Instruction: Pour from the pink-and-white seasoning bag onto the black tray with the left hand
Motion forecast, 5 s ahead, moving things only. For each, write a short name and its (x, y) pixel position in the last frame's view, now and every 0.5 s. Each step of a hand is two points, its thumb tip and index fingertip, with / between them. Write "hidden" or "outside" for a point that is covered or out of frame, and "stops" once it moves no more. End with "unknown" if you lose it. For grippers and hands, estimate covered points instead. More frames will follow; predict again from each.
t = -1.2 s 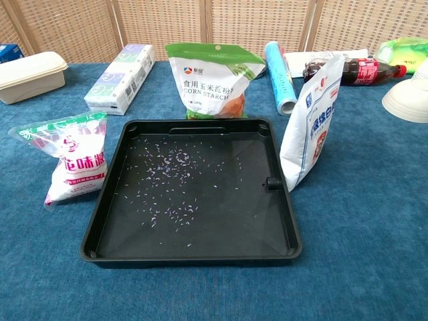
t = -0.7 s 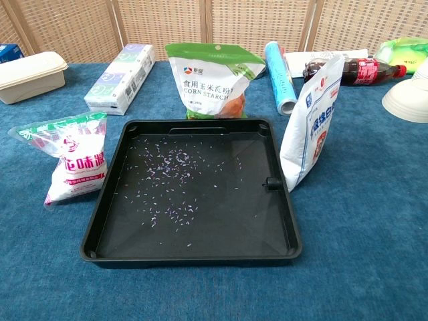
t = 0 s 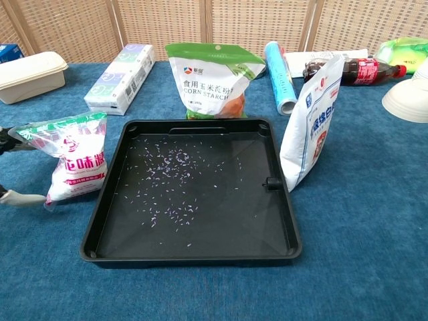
pink-and-white seasoning bag: (71, 157) (71, 157) (74, 160) (74, 148) (48, 136) (61, 127) (94, 118) (100, 117) (107, 116) (104, 108) (79, 104)
left robot hand: (45, 199)/(47, 146) (70, 203)/(74, 144) (82, 196)/(75, 159) (78, 181)/(70, 148) (42, 169)/(54, 129) (39, 151)/(81, 113) (66, 129)/(113, 103) (72, 124)/(121, 101) (78, 122)/(127, 98) (78, 121)/(122, 90) (65, 131)/(87, 91)

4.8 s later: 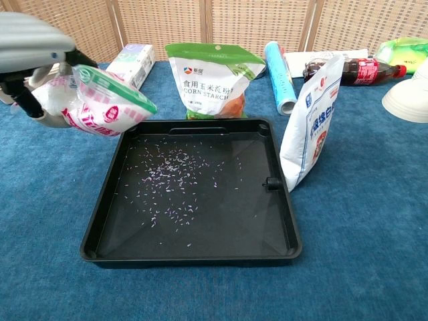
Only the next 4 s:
pink-and-white seasoning bag: (90, 102) (63, 107) (70, 123) (88, 150) (80, 160) (67, 181) (56, 210) stops
left robot hand: (71, 124)/(107, 86) (57, 140)/(57, 100) (67, 155)/(64, 122) (72, 177)/(85, 122) (64, 183)/(85, 112) (46, 199)/(74, 128) (30, 195)/(61, 129) (12, 172)/(38, 102) outside

